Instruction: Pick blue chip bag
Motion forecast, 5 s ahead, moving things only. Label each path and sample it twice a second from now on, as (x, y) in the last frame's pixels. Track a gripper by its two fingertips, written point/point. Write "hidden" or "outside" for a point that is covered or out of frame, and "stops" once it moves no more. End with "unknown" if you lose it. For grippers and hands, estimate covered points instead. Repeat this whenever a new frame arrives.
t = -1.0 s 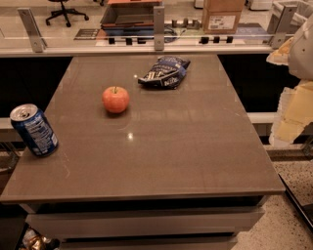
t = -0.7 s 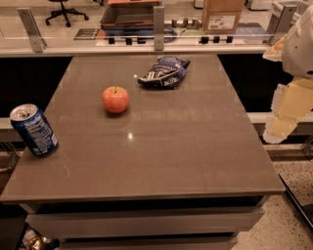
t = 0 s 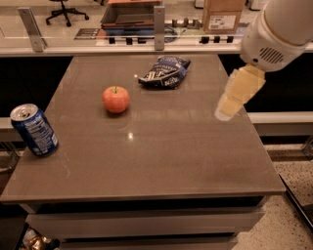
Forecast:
blue chip bag: (165, 73) (165, 73) (165, 73) (165, 73) (165, 73) (165, 73) (165, 73) (162, 73) (159, 74) stops
robot gripper: (222, 118)/(229, 85) (196, 99)/(203, 80) (175, 86)/(183, 72) (174, 86)/(181, 72) (171, 85)/(177, 70) (167, 85)/(172, 69) (162, 85)/(167, 68) (155, 83)/(162, 67) (148, 81)/(157, 66) (148, 80)/(156, 68) (149, 79)/(155, 70)

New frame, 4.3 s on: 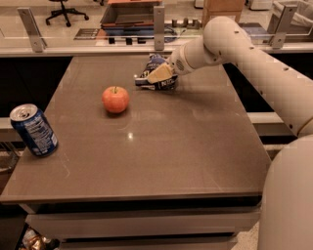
blue chip bag: (158, 73) (158, 73) (158, 73) (158, 72) (158, 70) (159, 63) (157, 60) (156, 48) (156, 37) (158, 26) (161, 18)
robot gripper: (148, 80)/(156, 68) (149, 79)/(155, 69) (150, 78)/(155, 70) (150, 76)/(154, 70) (150, 73)/(154, 67) (151, 65)/(155, 60) (150, 62)/(154, 56) (148, 52)/(152, 45) (148, 41)/(153, 34) (149, 30)/(154, 23) (151, 21)/(156, 15)

